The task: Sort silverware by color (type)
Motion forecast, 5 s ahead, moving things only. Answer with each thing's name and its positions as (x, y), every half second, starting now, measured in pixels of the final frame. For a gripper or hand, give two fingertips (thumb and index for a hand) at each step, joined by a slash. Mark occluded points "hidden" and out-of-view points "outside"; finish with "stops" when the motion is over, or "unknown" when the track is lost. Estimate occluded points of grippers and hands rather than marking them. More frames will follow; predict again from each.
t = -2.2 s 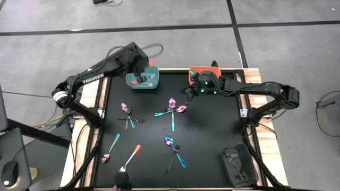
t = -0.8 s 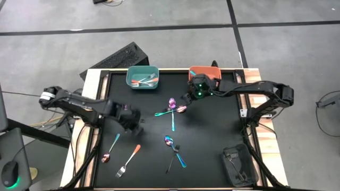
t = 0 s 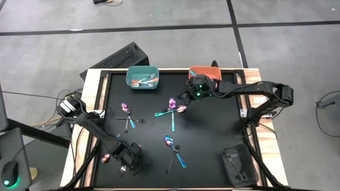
orange-handled silver fork: (128, 161) (128, 162) (125, 158) (125, 158) (125, 158) (125, 158) (125, 158) (125, 158) (127, 159) (127, 158) (131, 149)
robot's left gripper: (130, 166)/(132, 168) (130, 166)/(130, 166) (131, 155)/(131, 155) (137, 124)/(137, 124) (138, 119)/(138, 119) (138, 126)/(139, 128) (128, 141)/(131, 144) (125, 154)/(128, 158) (124, 159)/(126, 163) (126, 158)/(126, 158) (130, 150)/(130, 150)
robot's right gripper: (177, 98)/(178, 96) (176, 98)/(178, 97) (176, 98)/(178, 97) (176, 99)/(178, 97) (176, 102)/(177, 101) (175, 107)/(176, 104) (175, 107)/(176, 104) (175, 104)/(177, 101) (175, 104)/(177, 102) (175, 103)/(177, 101) (176, 102)/(177, 99)

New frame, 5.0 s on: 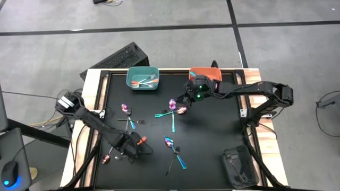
orange-handled silver fork: (131, 149) (135, 132) (139, 108) (142, 77) (139, 72) (142, 79) stops
robot's left gripper: (130, 150)/(130, 150) (134, 134)/(134, 134) (138, 111)/(138, 111) (139, 75)/(139, 75) (139, 66)/(139, 67) (136, 73)/(139, 78) (141, 88)/(143, 92) (140, 104)/(142, 108) (142, 110)/(144, 115) (140, 108)/(142, 112) (139, 103)/(142, 107)
robot's right gripper: (176, 102)/(177, 99) (176, 101)/(177, 99) (176, 101)/(177, 99) (174, 98)/(176, 96) (172, 97)/(174, 94) (171, 103)/(173, 101) (170, 98)/(172, 96) (172, 103)/(175, 101) (171, 104)/(175, 102) (171, 93)/(174, 90) (170, 98)/(173, 95)

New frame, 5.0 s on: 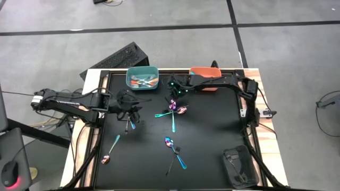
iridescent spoon with purple bowl: (173, 115) (175, 114) (175, 113) (175, 113) (175, 114) (174, 114) (175, 113) (174, 109) (173, 103) (190, 80) (199, 77)
green-handled spoon with rose bowl: (171, 113) (171, 111) (171, 111) (171, 112) (171, 112) (171, 112) (171, 110) (174, 108) (178, 107) (184, 109) (184, 109)
black fork: (175, 109) (173, 108) (172, 108) (172, 109) (172, 109) (172, 109) (172, 107) (174, 106) (177, 105) (192, 112) (192, 112)
robot's left gripper: (139, 103)/(142, 107) (140, 102)/(142, 106) (140, 102)/(142, 106) (140, 102)/(142, 106) (140, 103)/(143, 107) (140, 103)/(143, 107) (139, 102)/(142, 106) (139, 101)/(142, 105) (139, 100)/(142, 104) (139, 98)/(142, 101) (138, 98)/(142, 100)
robot's right gripper: (170, 98)/(173, 95) (170, 105)/(173, 103) (170, 106)/(172, 104) (166, 103)/(169, 101) (166, 105)/(166, 105) (163, 102)/(165, 99) (166, 105)/(169, 101) (166, 107)/(166, 107) (163, 94)/(163, 94) (177, 73)/(177, 73) (183, 71)/(183, 71)

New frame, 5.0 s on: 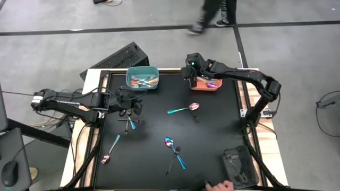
iridescent spoon with purple bowl: (199, 77) (202, 70) (202, 72) (203, 74) stops
green-handled spoon with rose bowl: (184, 109) (184, 109) (184, 109) (184, 109) (184, 109) (184, 109) (178, 115) stops
black fork: (192, 112) (192, 112) (192, 112) (192, 112) (192, 112) (192, 114) (193, 117) (214, 125) (233, 150) (237, 165) (236, 165)
hand on the right: (209, 190)/(207, 184) (225, 184)/(218, 174) outside outside outside outside outside outside outside outside outside
robot's left gripper: (138, 98)/(142, 100) (138, 95)/(142, 97) (138, 95)/(142, 96) (141, 96)/(145, 98) (146, 97)/(150, 99) (148, 97)/(152, 99) (148, 96)/(151, 99) (144, 90)/(148, 93) (141, 85)/(146, 87) (140, 81)/(144, 82) (144, 82)/(148, 83)
robot's right gripper: (183, 71)/(183, 71) (191, 63)/(191, 63) (190, 75)/(191, 71) (191, 106)/(192, 103) (190, 114)/(193, 111) (191, 118)/(194, 115) (194, 118)/(194, 118) (215, 127)/(215, 127) (236, 154)/(237, 154) (240, 168)/(242, 165) (226, 150)/(229, 143)

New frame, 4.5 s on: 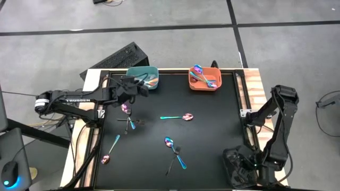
green-handled spoon with rose bowl: (177, 117) (177, 117) (177, 117) (177, 117) (177, 117) (183, 109) (194, 77) (203, 73) (204, 81) stops
robot's left gripper: (140, 81)/(144, 82) (144, 82)/(148, 83) (149, 93)/(152, 95) (151, 105)/(154, 108) (150, 109)/(153, 112) (148, 109)/(151, 112) (147, 110)/(150, 113) (138, 113)/(142, 115) (134, 112)/(138, 113) (126, 112)/(130, 112) (120, 107)/(125, 107)
robot's right gripper: (240, 168)/(242, 165) (226, 150)/(229, 143) (199, 120)/(201, 114) (180, 118)/(181, 112) (177, 122)/(178, 117) (183, 112)/(183, 112) (194, 79)/(194, 79) (202, 73)/(203, 73) (200, 80)/(203, 77) (191, 91)/(193, 88) (190, 95)/(192, 92)

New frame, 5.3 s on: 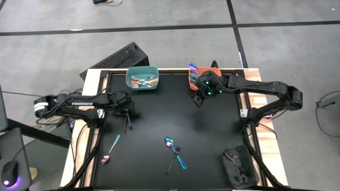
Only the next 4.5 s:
small blue-handled iridescent spoon: (128, 116) (137, 118) (159, 112) (163, 110) (168, 109) (174, 107) (180, 106) (204, 83) (208, 80) (207, 81)
black fork: (126, 120) (131, 122) (137, 125) (137, 127) stops
black fork: (127, 115) (132, 111) (154, 128) stops
robot's left gripper: (124, 107)/(128, 107) (134, 107)/(134, 107) (155, 98)/(155, 98) (158, 95)/(158, 95) (159, 99)/(159, 99) (159, 98)/(159, 98) (158, 94)/(158, 95) (156, 93)/(157, 95) (154, 94)/(156, 96) (153, 95)/(155, 97)
robot's right gripper: (190, 97)/(192, 94) (190, 98)/(192, 95) (183, 101)/(185, 98) (166, 101)/(168, 97) (160, 102)/(161, 99) (159, 101)/(159, 101) (173, 94)/(173, 94) (198, 72)/(198, 72) (202, 63)/(203, 61) (197, 72)/(200, 68)

